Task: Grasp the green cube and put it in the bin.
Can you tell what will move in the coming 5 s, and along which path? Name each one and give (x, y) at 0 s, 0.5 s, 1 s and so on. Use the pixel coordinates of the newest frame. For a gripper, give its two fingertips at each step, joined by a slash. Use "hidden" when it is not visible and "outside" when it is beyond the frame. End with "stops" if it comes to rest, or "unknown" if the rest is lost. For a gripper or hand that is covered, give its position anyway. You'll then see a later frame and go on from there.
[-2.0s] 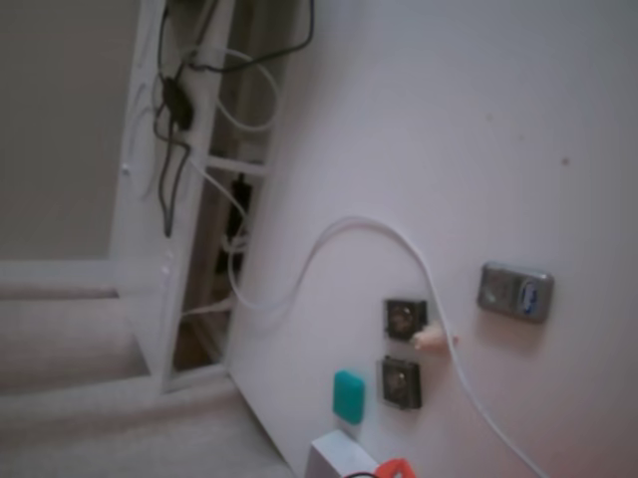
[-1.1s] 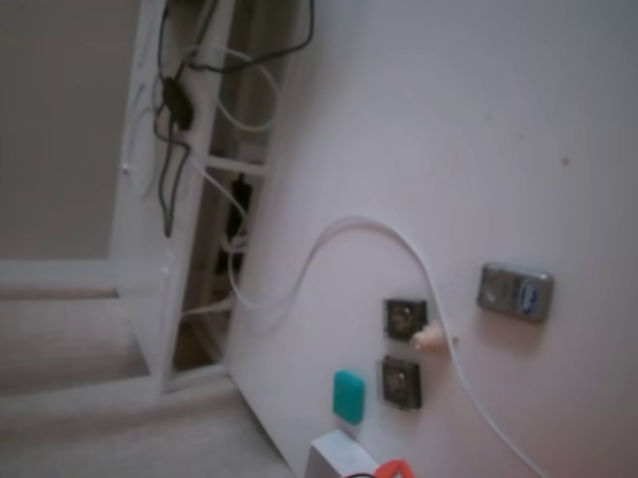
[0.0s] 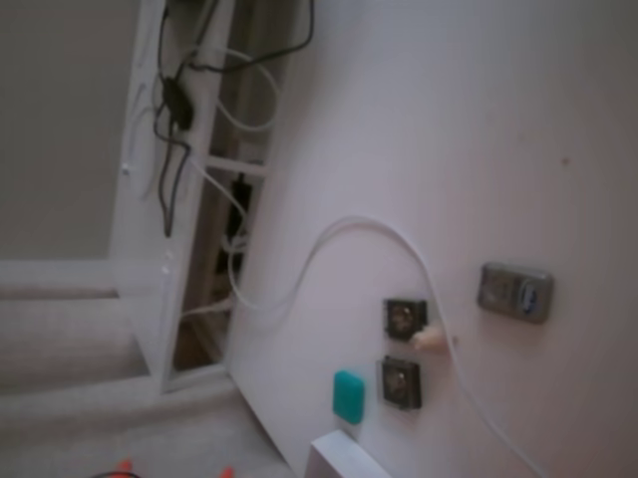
orange gripper: (229, 467)/(127, 460) (291, 436)/(216, 404) (328, 427)/(263, 394) (364, 417)/(309, 383) (371, 409)/(320, 380) (369, 414)/(328, 387) (368, 414)/(337, 390) (369, 405)/(340, 381) (369, 406)/(345, 385) (367, 405)/(344, 385) (362, 400)/(339, 382)

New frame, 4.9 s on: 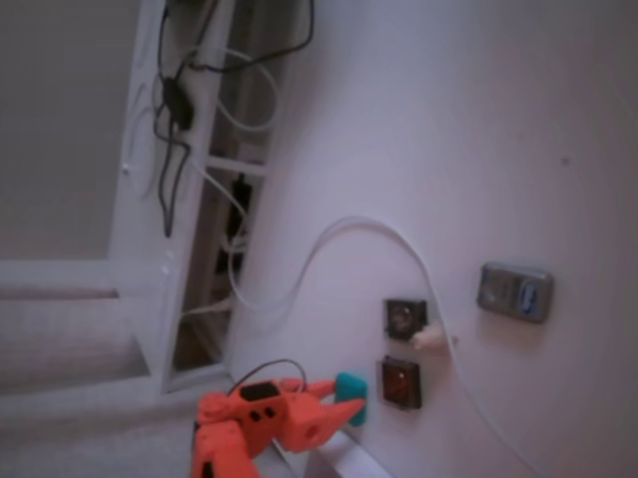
teal green block: (351, 398) (332, 385) (303, 363) (288, 352) stops
orange gripper: (364, 401)/(341, 383) (343, 391)/(322, 378) (305, 384)/(292, 380) (289, 365)/(261, 366) (307, 345)/(253, 348) (320, 352)/(265, 355) (330, 358)/(276, 361) (320, 348)/(276, 353) (317, 344)/(277, 349) (331, 357)/(283, 357) (311, 367)/(261, 374)

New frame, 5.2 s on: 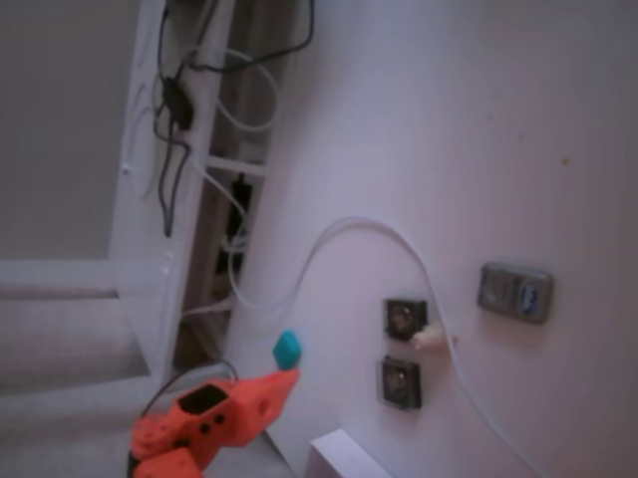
orange gripper: (299, 370)/(249, 381) (322, 371)/(296, 374) (336, 374)/(325, 373) (344, 400)/(337, 400) (358, 446)/(352, 447) (378, 462)/(373, 463) (400, 456)/(394, 457) stops

